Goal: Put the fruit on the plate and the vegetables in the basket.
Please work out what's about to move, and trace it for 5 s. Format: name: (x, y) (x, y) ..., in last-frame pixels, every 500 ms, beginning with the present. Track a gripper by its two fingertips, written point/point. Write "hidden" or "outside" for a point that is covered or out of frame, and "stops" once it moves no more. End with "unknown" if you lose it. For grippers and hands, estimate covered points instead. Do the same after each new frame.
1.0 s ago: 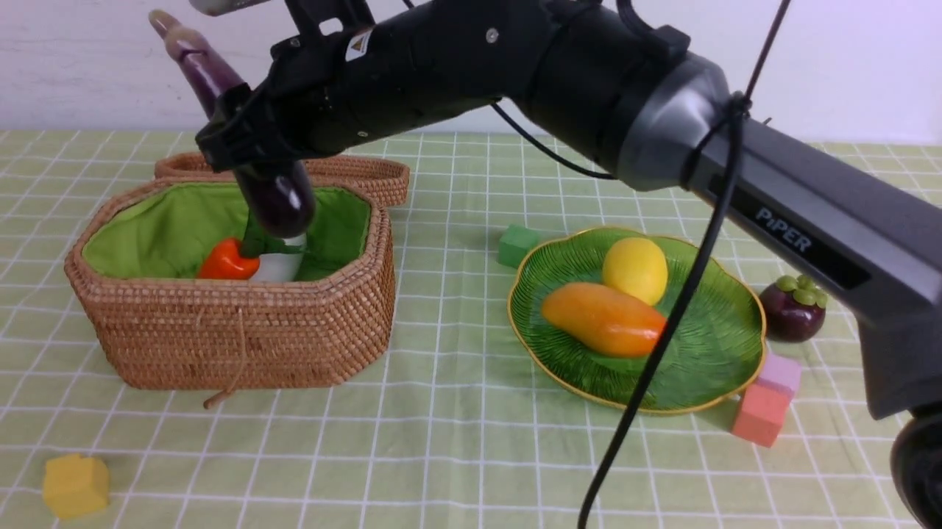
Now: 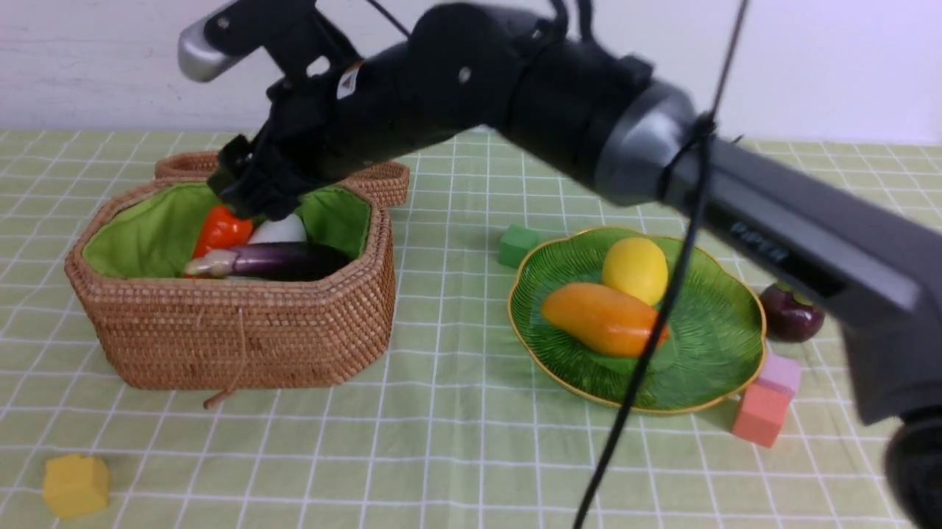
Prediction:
purple eggplant: (274, 262) (293, 263) stops
dark purple mangosteen: (792, 310) (792, 310) (792, 310) (792, 310) (795, 310) (799, 314) (810, 322) (786, 320) (735, 309) (704, 300) (692, 302)
robot's left gripper: outside outside (39, 433)/(39, 433) (49, 453)/(49, 453) (49, 450)/(49, 450) (48, 446)/(48, 446) (44, 434)/(44, 434) (43, 431)/(43, 431) (35, 422)/(36, 423) (33, 419)/(34, 421) outside
robot's right gripper: (228, 182)/(276, 138) (542, 94)/(542, 93) (864, 233)/(865, 233) (789, 264)/(841, 273) (758, 283)/(819, 300) (765, 294)/(825, 308) (762, 311)/(818, 324) (781, 255)/(843, 266) (678, 298)/(735, 299) (700, 247)/(767, 247) outside

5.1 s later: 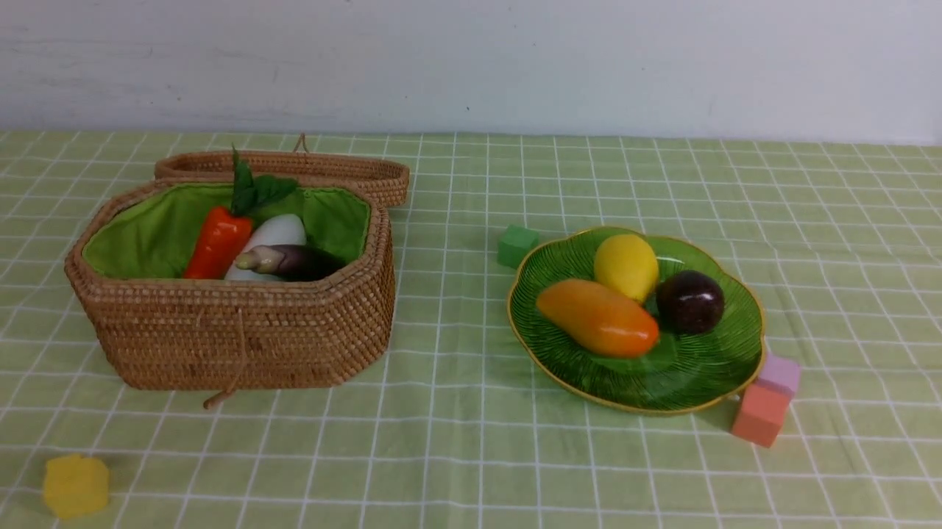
robot's left gripper: outside (87, 518)/(87, 519) outside outside outside outside (31, 508)/(31, 508) outside stops

